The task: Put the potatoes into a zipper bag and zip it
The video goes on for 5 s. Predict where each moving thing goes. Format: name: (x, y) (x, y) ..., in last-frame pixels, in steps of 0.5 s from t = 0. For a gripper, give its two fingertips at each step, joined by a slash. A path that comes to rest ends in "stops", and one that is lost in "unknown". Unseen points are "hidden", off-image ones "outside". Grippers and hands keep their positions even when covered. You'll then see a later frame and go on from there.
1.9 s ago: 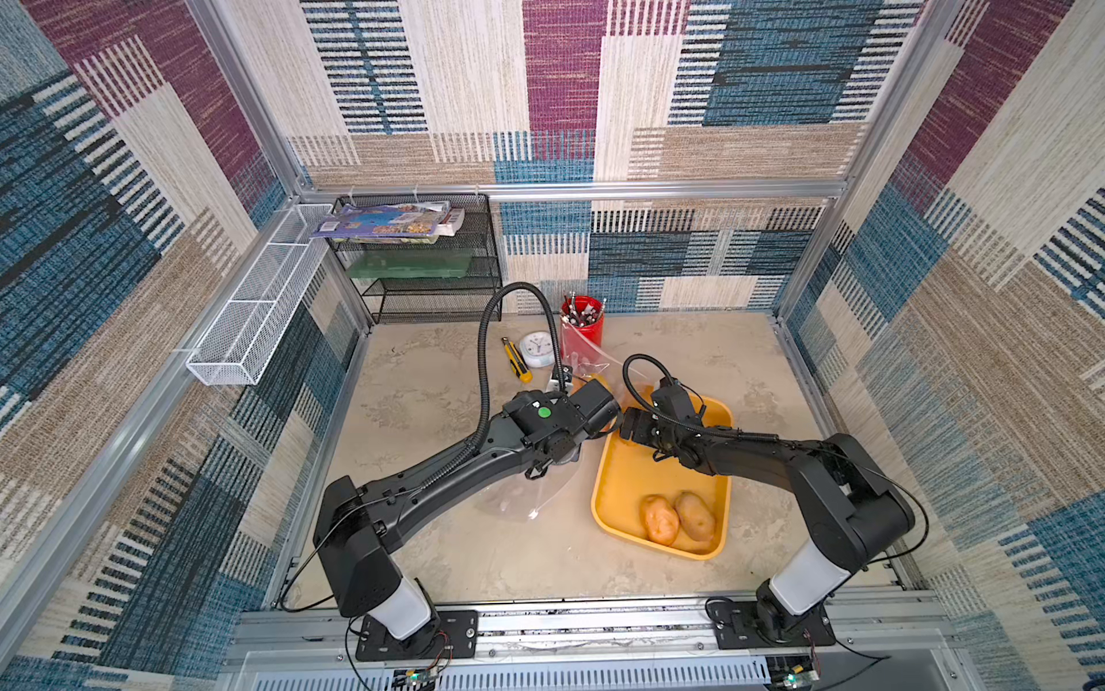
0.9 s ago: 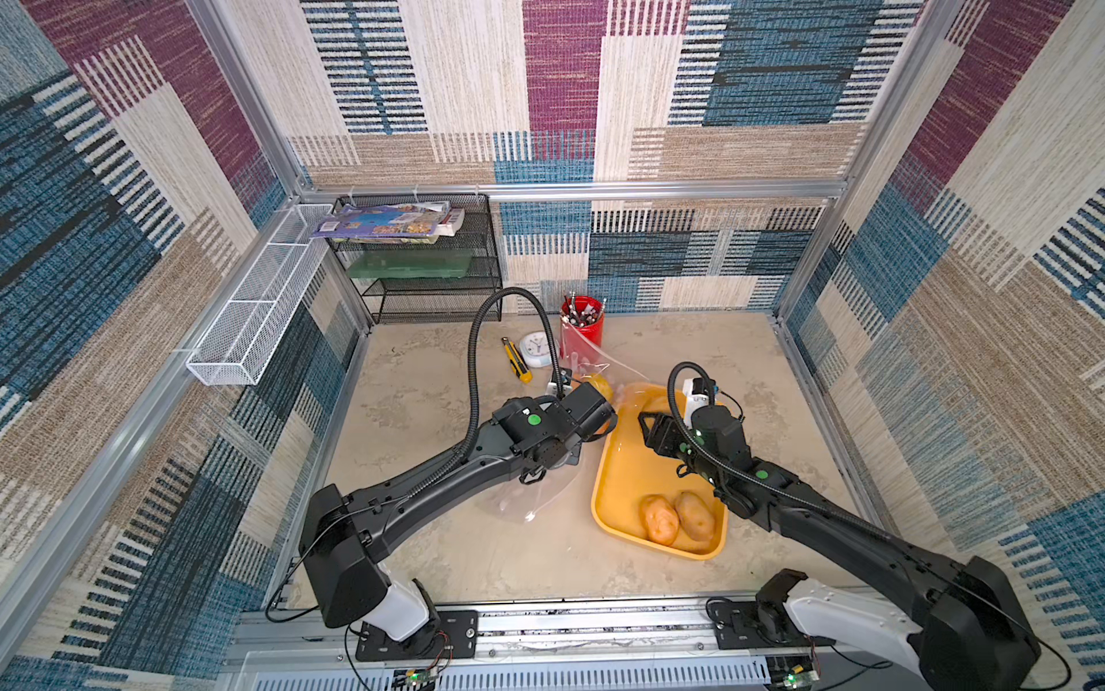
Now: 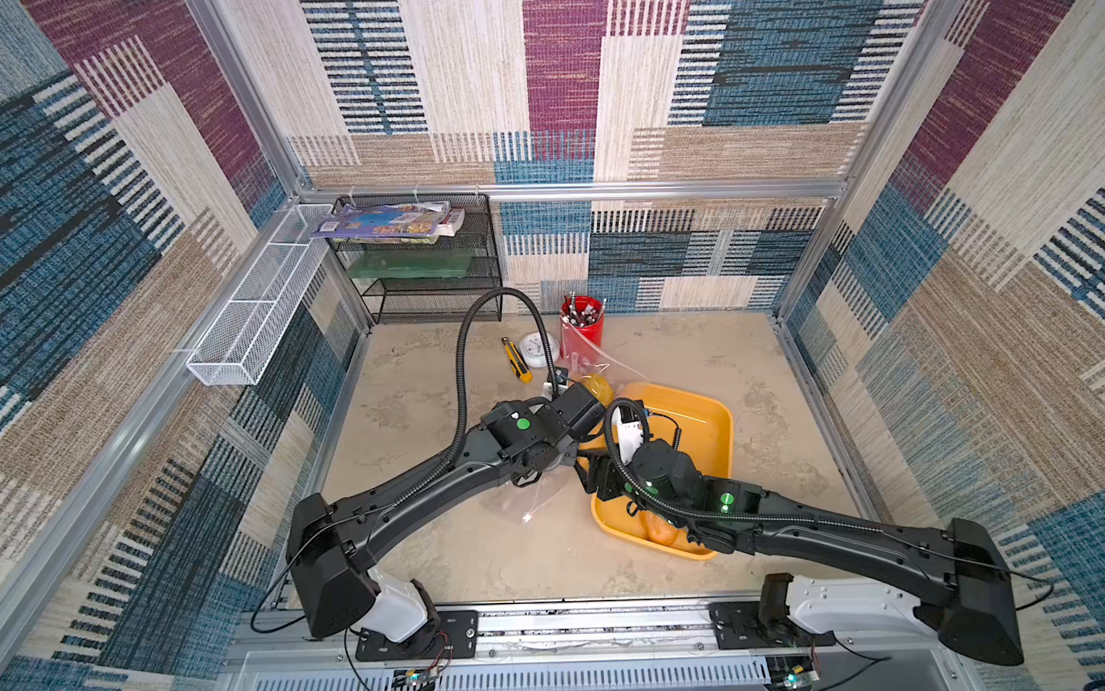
golden potato: (592, 453) hidden hidden hidden hidden hidden hidden hidden hidden (546, 461) (546, 461)
robot's right gripper: (569, 455)/(596, 448) (548, 460)/(575, 455) (543, 463)/(569, 457) (549, 458)/(579, 452) (550, 456)/(583, 450) (581, 450)/(619, 442) (636, 456)/(673, 455) (635, 488)/(673, 489) (639, 509)/(674, 507) (640, 520)/(677, 519) (640, 512)/(669, 512)

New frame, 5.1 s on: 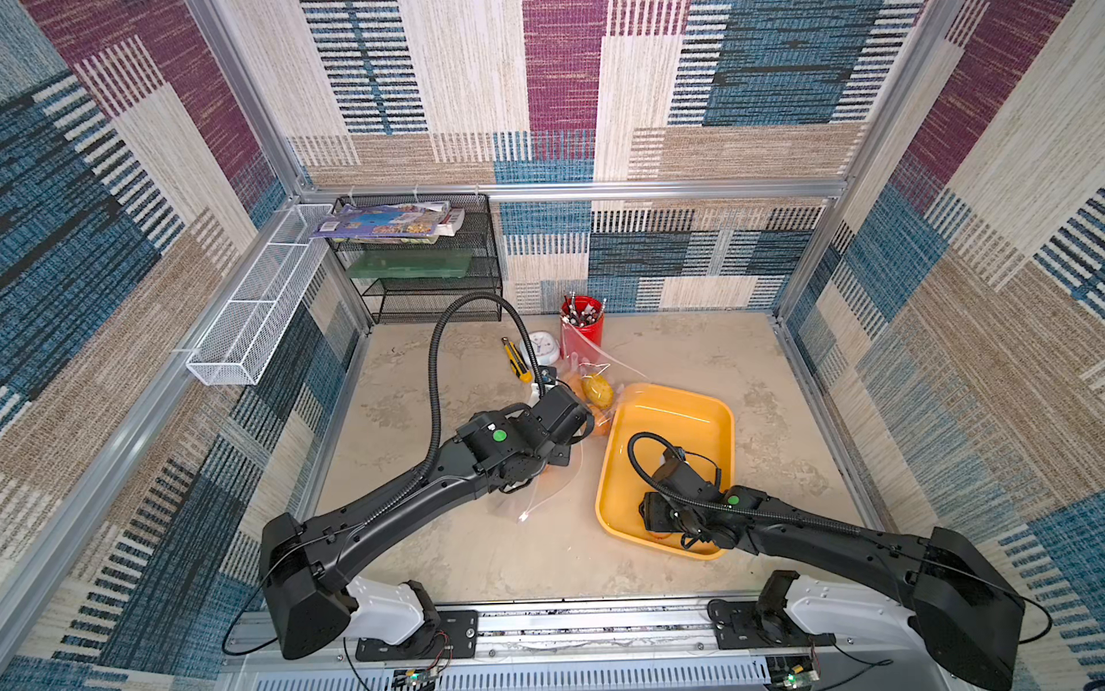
orange potato: (654, 513) (653, 476) (632, 455) (593, 456) hidden hidden hidden (542, 487) (548, 480) stops
robot's right gripper: (641, 509)/(668, 510) (644, 472)/(666, 474) (617, 458)/(636, 456) (566, 445)/(587, 442) (544, 454)/(565, 450) (557, 456)/(580, 454) (559, 459)/(584, 456) (551, 455)/(588, 450) (574, 447)/(614, 442) (612, 440)/(651, 439) (658, 464)/(700, 470)

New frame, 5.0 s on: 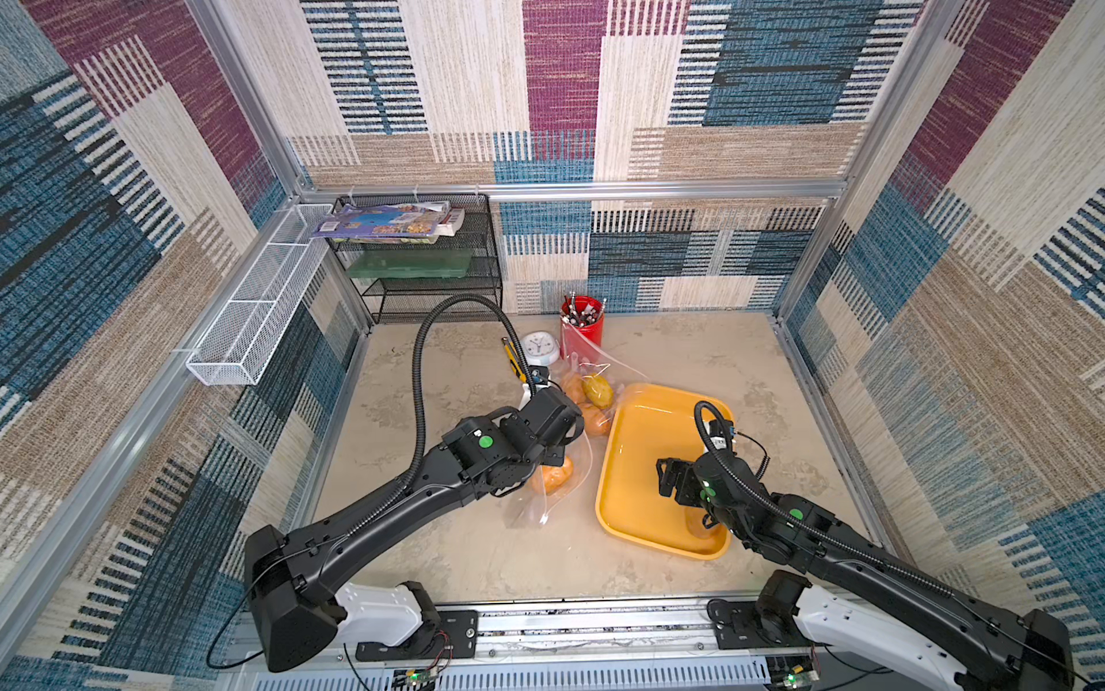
brown potato: (701, 518) (697, 520) (683, 522) (669, 525) (658, 527) (660, 516) (673, 485) (669, 457) (631, 439) (599, 444) (581, 454)
robot's right gripper: (658, 464)/(700, 470) (660, 487)/(703, 494) (669, 497)/(716, 504) (640, 504)/(685, 507) (637, 503)/(681, 507) (643, 498)/(672, 501) (660, 473)/(686, 480) (666, 438)/(689, 446) (620, 421)/(642, 424) (587, 427)/(611, 428) (567, 435)/(591, 432)

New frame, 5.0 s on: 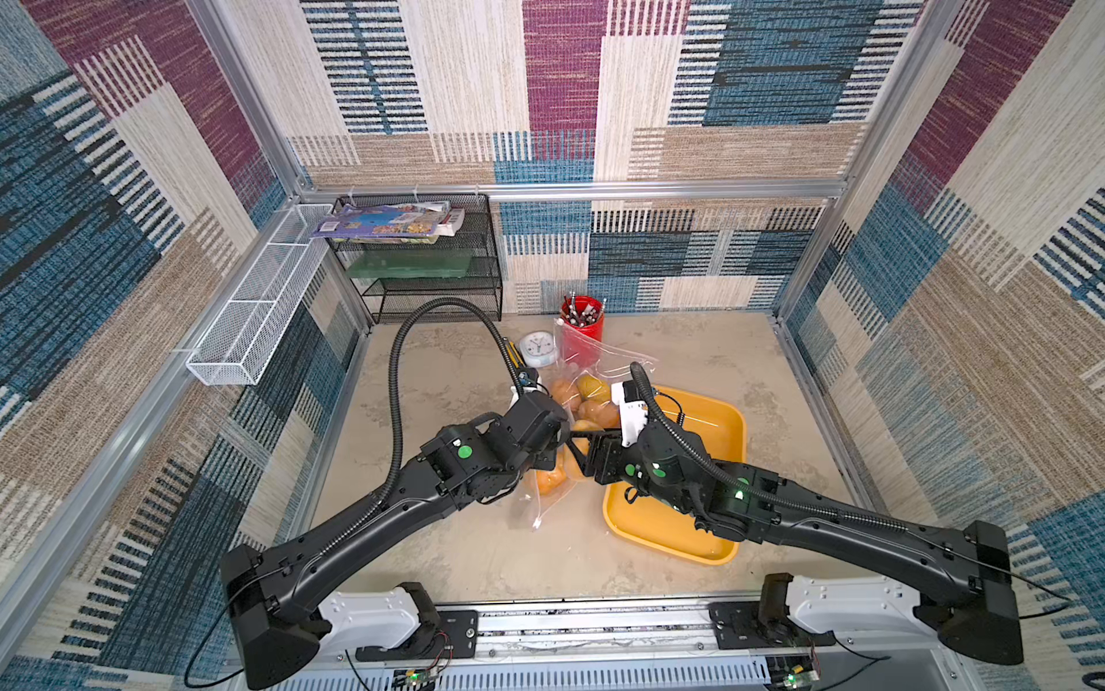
clear zipper bag with pink seal: (544, 470) (544, 472) (544, 473) (544, 473) (546, 472) (546, 472) (546, 472) (546, 472) (548, 469) (552, 460) (552, 449)
golden potato: (544, 470) hidden hidden hidden hidden hidden hidden hidden hidden hidden (554, 430)
brown potato: (580, 454) (567, 462) (559, 466) (561, 472) (559, 478) (558, 477) (561, 477) (558, 477) (559, 475) (559, 468) (560, 459)
robot's right gripper: (566, 435)/(591, 433) (541, 437)/(567, 434) (547, 434)/(573, 432) (544, 434)/(578, 432) (556, 427)/(587, 425) (572, 436)/(600, 436) (581, 433)/(582, 433) (575, 440)/(596, 438) (577, 451)/(584, 450) (577, 426)/(578, 426) (560, 415)/(562, 414)

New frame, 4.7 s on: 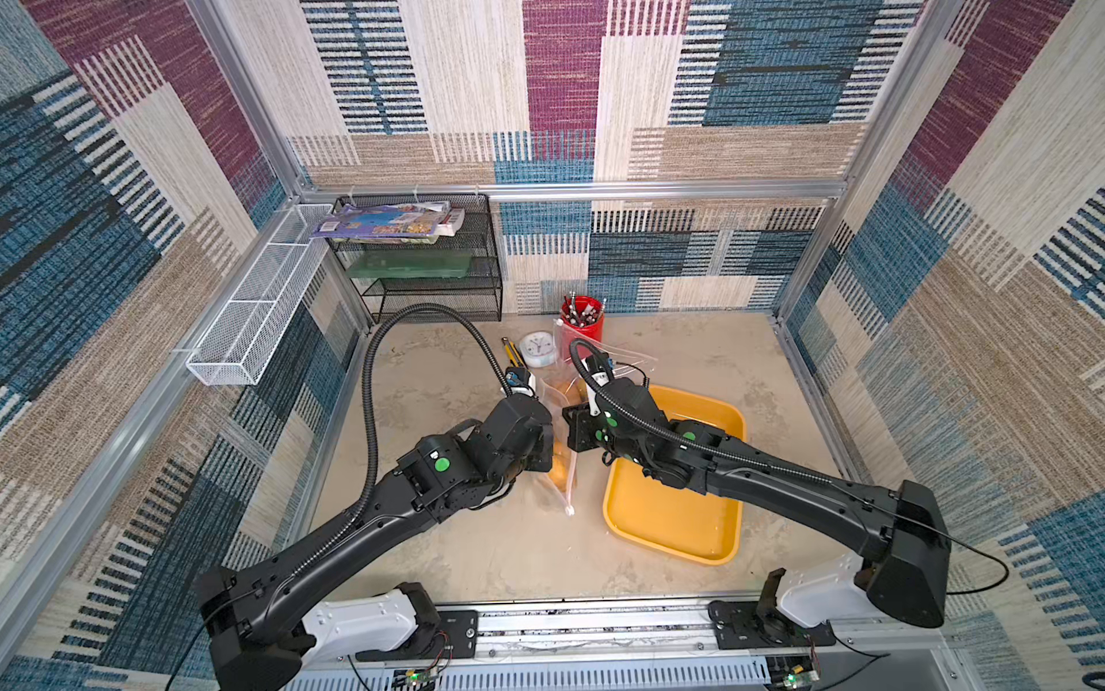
robot's left gripper: (539, 430)/(541, 430) (537, 421)/(538, 420) (545, 421)/(546, 420) (535, 417)/(536, 416) (529, 412)/(530, 412) (530, 414)/(531, 413) (529, 414)/(530, 413) (528, 414)/(529, 414) (528, 414)/(529, 414) (528, 414)/(529, 414) (508, 422)/(531, 410)
robot's right gripper: (562, 413)/(564, 412) (560, 407)/(562, 406) (559, 406)/(561, 405) (548, 420)/(586, 403) (573, 515)/(601, 473) (554, 519)/(577, 485) (550, 499)/(568, 478) (557, 488)/(565, 479) (562, 482)/(563, 481) stops

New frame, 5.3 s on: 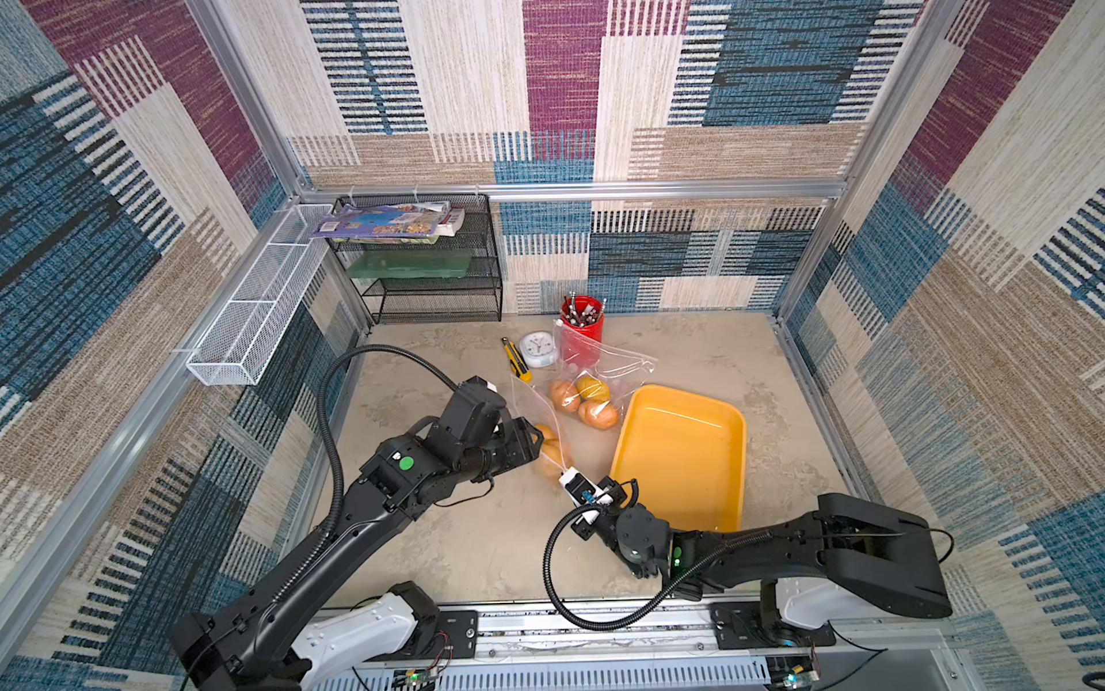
clear zipper bag with pink seal: (542, 439) (545, 440) (548, 442) (547, 441) (544, 441) (544, 441) (543, 449) (541, 459) (541, 465) stops
golden potato: (542, 435) hidden hidden hidden hidden hidden hidden (532, 461) (530, 461) (525, 460) (520, 461)
orange potato: (547, 456) hidden hidden hidden hidden hidden hidden (539, 473) (537, 473) (534, 472) (528, 473)
brown potato: (554, 463) (554, 468) (554, 473) (553, 474) (552, 472) (551, 472) (551, 476) (551, 482) (551, 484) stops
robot's left gripper: (512, 449)/(541, 437) (546, 467)/(575, 458) (558, 463)/(577, 455) (560, 468)/(573, 463) (559, 468)/(568, 464) (563, 466)/(564, 466) (561, 465)/(563, 465) (546, 448)/(547, 448) (528, 427)/(529, 427) (501, 409)/(502, 409) (485, 408)/(486, 408)
robot's right gripper: (563, 474)/(564, 473) (564, 474)/(565, 473) (560, 472)/(561, 471) (561, 468)/(562, 467) (559, 464)/(560, 463) (558, 463)/(559, 462) (561, 472)/(562, 471) (560, 482)/(561, 481) (566, 491)/(567, 490) (571, 497)/(572, 496) (569, 500)/(571, 499)

